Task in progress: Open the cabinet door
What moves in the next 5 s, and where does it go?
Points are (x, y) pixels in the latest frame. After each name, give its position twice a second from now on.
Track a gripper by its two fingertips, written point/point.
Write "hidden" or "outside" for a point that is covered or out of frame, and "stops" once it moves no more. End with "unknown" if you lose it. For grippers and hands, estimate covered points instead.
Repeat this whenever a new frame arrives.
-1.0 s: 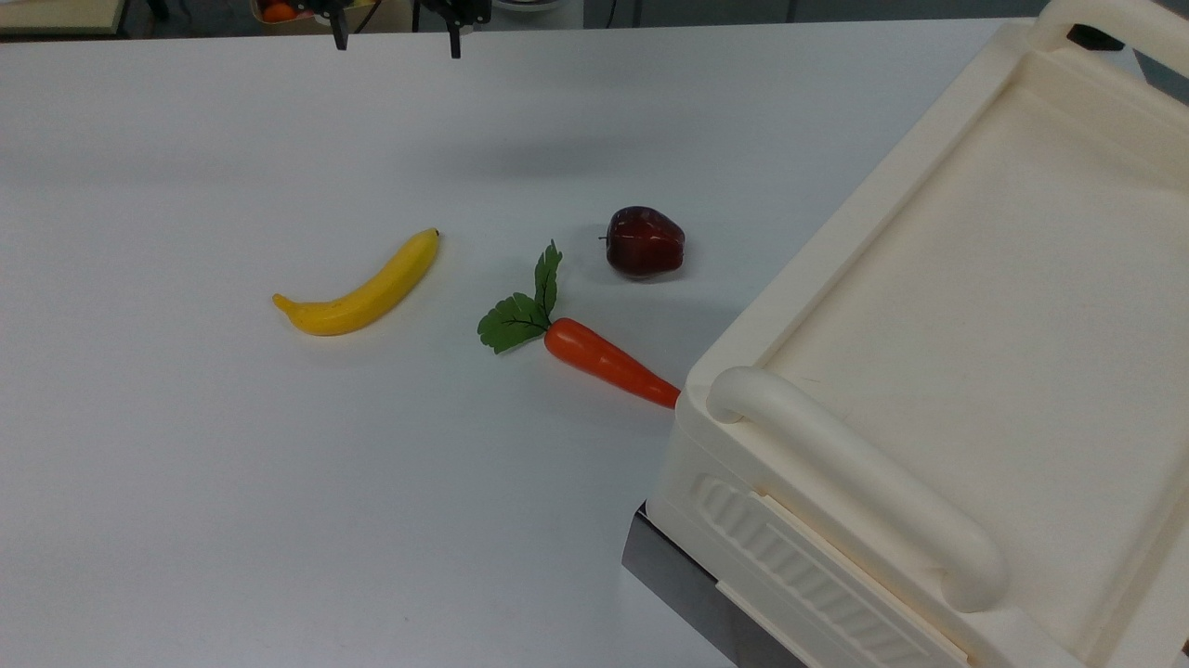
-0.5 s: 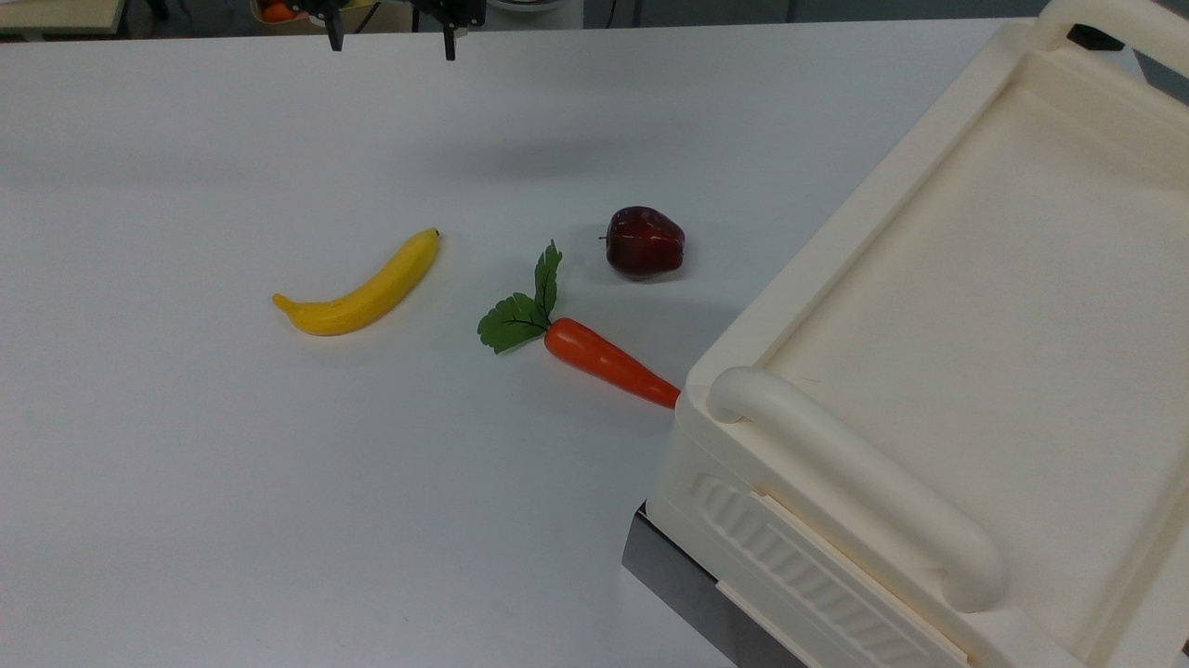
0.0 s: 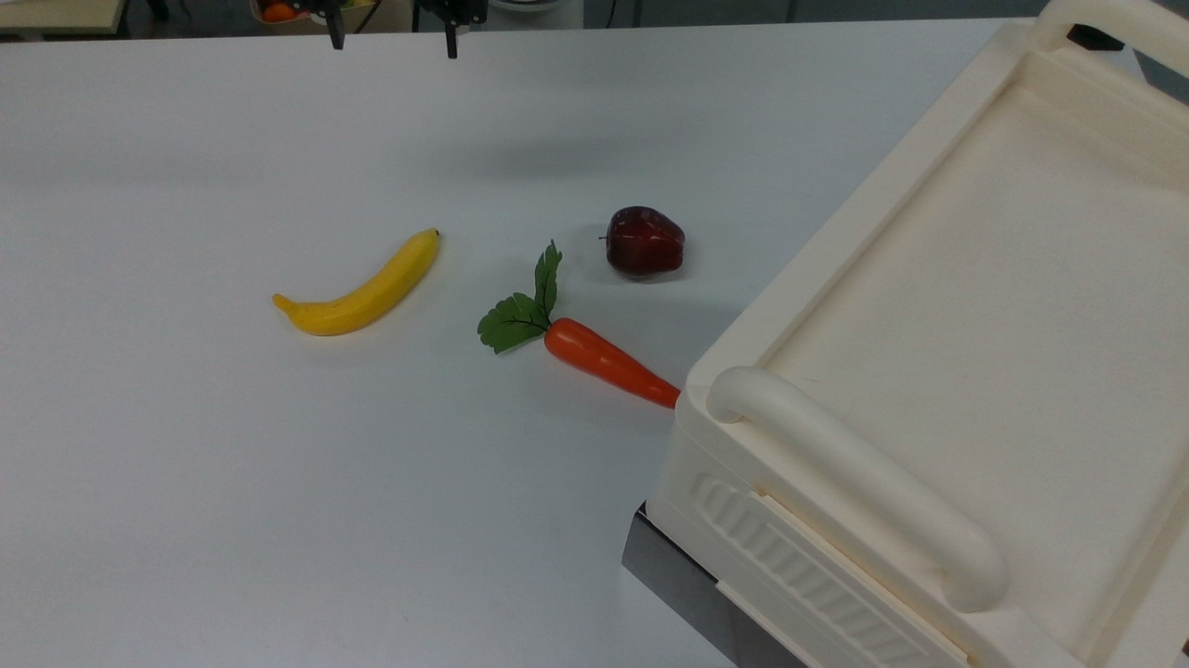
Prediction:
gripper: (350, 46)/(453, 54) (395, 44)/(502, 46) (598, 83)/(705, 61) (752, 123)/(854, 87) (817, 200)/(916, 160) (857, 198)/(921, 169) (868, 191)/(918, 165) (864, 173)/(909, 147) (877, 152)/(906, 133) (873, 154)/(902, 135) (882, 163)/(908, 146)

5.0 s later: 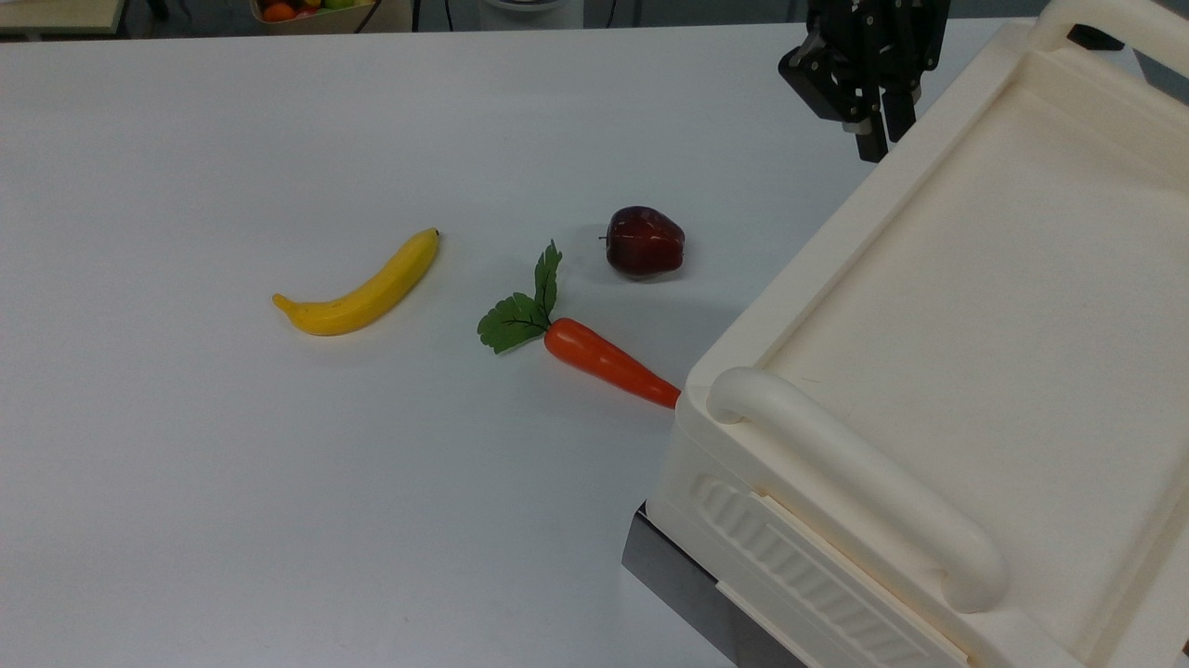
cream cabinet door with copper handle: hidden hidden hidden (780, 256) (703, 241) (637, 251) (600, 264) (568, 281) (538, 307) stops
gripper: (882, 162)/(908, 145) (896, 161)/(909, 152) (881, 151)/(894, 143) (833, 129)/(846, 120) (636, 89)/(688, 64) outside (540, 13)/outside (491, 131)/(611, 103) (441, 135)/(562, 115) (426, 116)/(533, 105) (376, 31)/(479, 34)

